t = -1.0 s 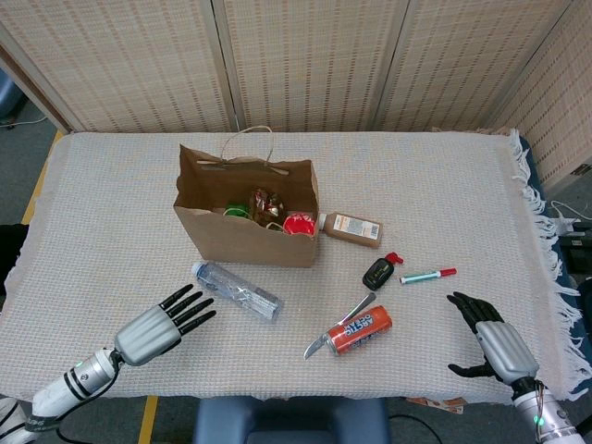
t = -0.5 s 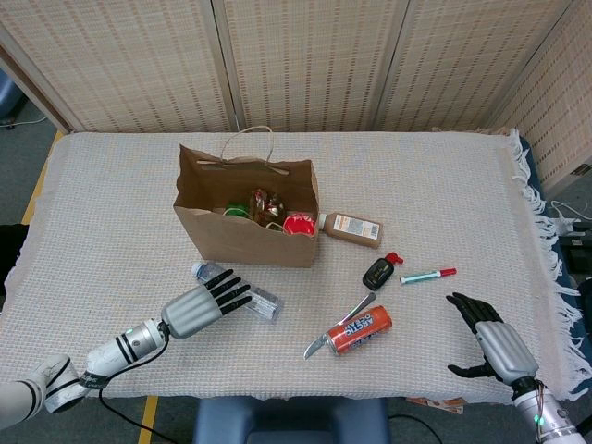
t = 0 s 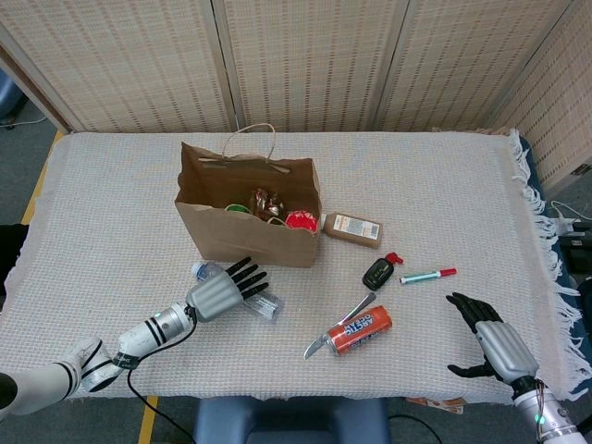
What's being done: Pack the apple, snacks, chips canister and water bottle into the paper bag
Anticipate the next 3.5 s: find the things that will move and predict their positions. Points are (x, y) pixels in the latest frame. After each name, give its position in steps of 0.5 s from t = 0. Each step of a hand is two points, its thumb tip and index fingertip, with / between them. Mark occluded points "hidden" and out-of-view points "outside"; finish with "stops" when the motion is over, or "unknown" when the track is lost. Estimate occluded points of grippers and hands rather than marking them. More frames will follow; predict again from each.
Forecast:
clear plastic water bottle: (238, 291) (232, 293) (189, 277) (111, 204) (147, 149) (239, 150) (275, 180) (271, 201)
left robot hand: (239, 301)/(269, 285) (234, 304)/(259, 286) (193, 287)/(215, 262) (123, 214)/(113, 179) (162, 160)/(144, 117) (248, 162)/(238, 116) (262, 185)/(258, 136) (187, 182)/(194, 163)

